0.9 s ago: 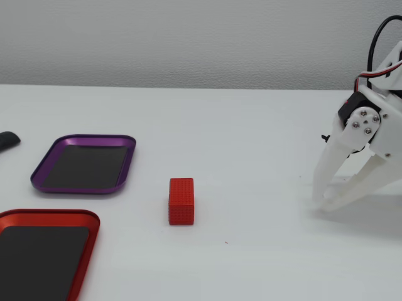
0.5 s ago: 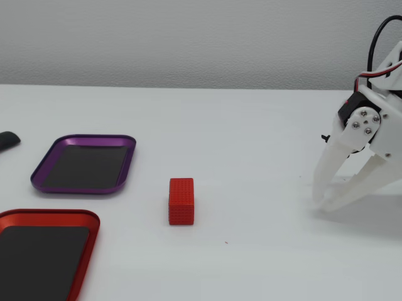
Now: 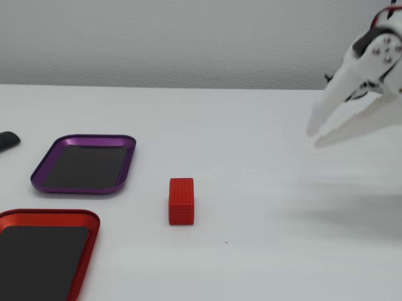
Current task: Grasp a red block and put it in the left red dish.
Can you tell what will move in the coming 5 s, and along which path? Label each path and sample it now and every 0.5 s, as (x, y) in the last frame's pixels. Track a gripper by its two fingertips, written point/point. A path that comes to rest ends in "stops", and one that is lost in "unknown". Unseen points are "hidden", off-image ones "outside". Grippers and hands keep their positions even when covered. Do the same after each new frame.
red block: (182, 201) (182, 201) (182, 201) (182, 201) (182, 201) (182, 201) (187, 179) (186, 74) (116, 78) (28, 176) (7, 223)
white robot gripper: (310, 135)/(316, 145) (251, 103)/(285, 120) (204, 153)/(254, 166) (158, 203)/(224, 211) (155, 209)/(218, 213) (149, 198)/(210, 204) (171, 176)/(206, 180) (167, 62)/(211, 78) (98, 58)/(143, 88) (21, 151)/(49, 185) (0, 200)/(25, 229)

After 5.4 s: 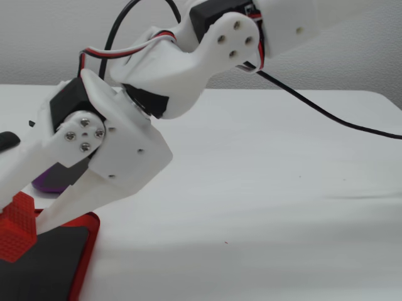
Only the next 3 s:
red block: (14, 226) (0, 267) (2, 263) stops
white robot gripper: (0, 208)/(33, 231) (0, 217)/(36, 233) (0, 139)/(61, 181) (181, 62)/(221, 91) (307, 4)/(334, 52) (283, 83)/(317, 135) (278, 159)/(315, 185)

